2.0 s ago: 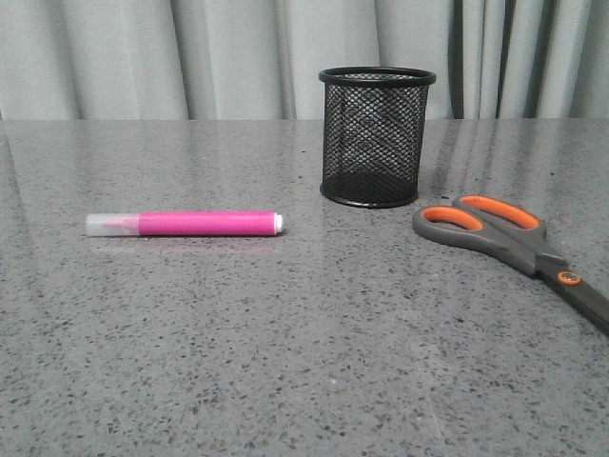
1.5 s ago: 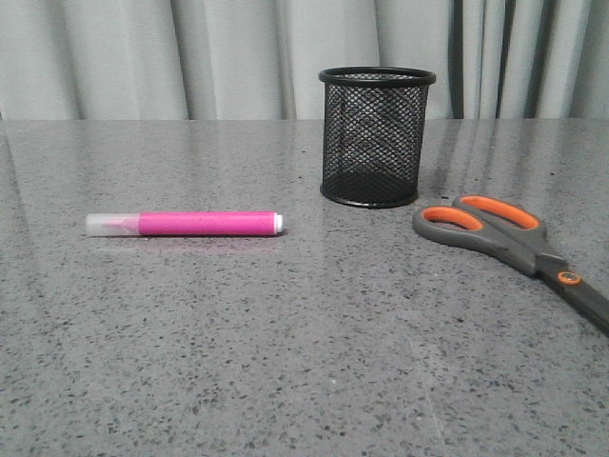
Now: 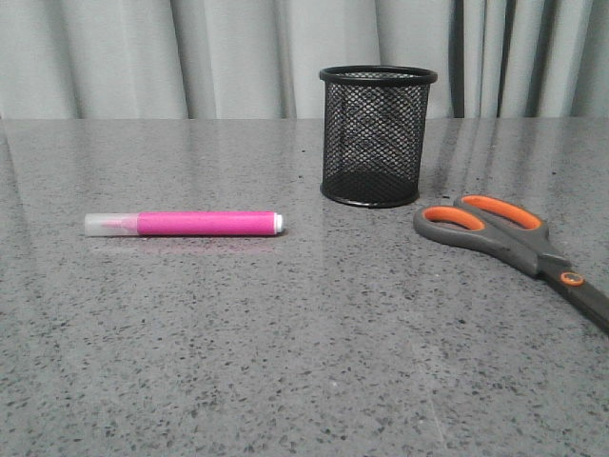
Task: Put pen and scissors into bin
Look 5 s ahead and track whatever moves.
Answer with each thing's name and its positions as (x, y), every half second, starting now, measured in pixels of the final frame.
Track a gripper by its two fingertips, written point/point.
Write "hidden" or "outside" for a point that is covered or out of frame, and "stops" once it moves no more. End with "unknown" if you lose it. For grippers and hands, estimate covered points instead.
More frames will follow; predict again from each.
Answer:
pink pen: (185, 224) (185, 224) (185, 224) (185, 224) (185, 224) (185, 224) (184, 225) hidden (393, 18) (392, 68) (389, 109)
robot's left gripper: outside outside outside outside (140, 139)/(133, 161) (187, 200)/(181, 223) (183, 226)/(178, 239) (256, 31)/(258, 35) outside (409, 46)/(419, 48) outside

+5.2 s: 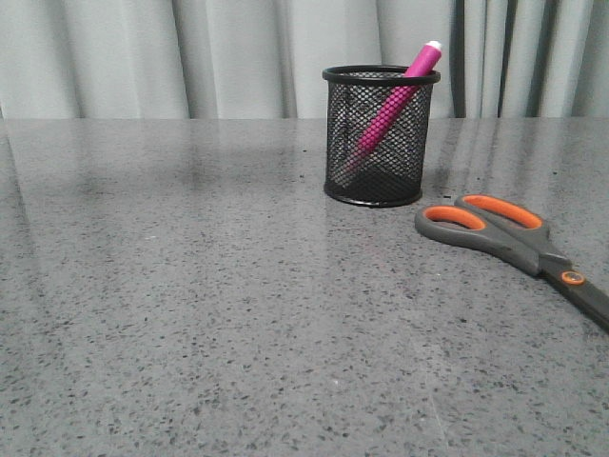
gray and orange scissors: (523, 253) (523, 253) (523, 253) (523, 253) (523, 253) (521, 243) (515, 134) (455, 2) (367, 11) (367, 36) (372, 51)
robot's right gripper: outside outside (566, 187)/outside (525, 236)/(577, 221) (488, 266)/(542, 251) (501, 265)/(530, 256) (505, 106)/(531, 103) outside outside (337, 16)/(361, 18) outside

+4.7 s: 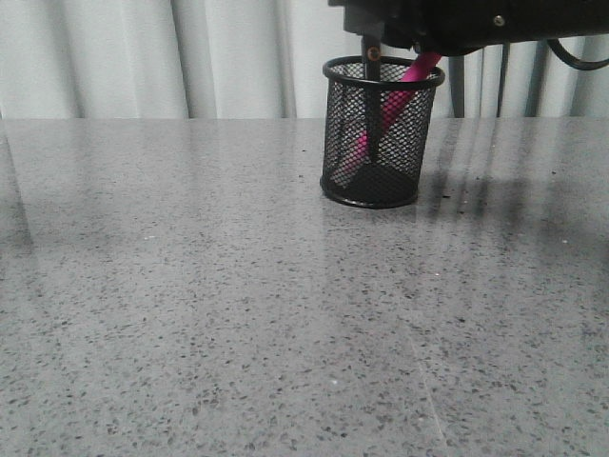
pink pen: (388, 111) (378, 112) stops
gray and orange scissors: (371, 47) (372, 54) (365, 66) (356, 78) (350, 86) stops
black mesh bin: (377, 132) (374, 136) (371, 138) stops
robot's right gripper: (338, 17)/(361, 19) (339, 10)/(362, 10) (331, 49)/(353, 48) (313, 44)/(350, 39) outside outside stops

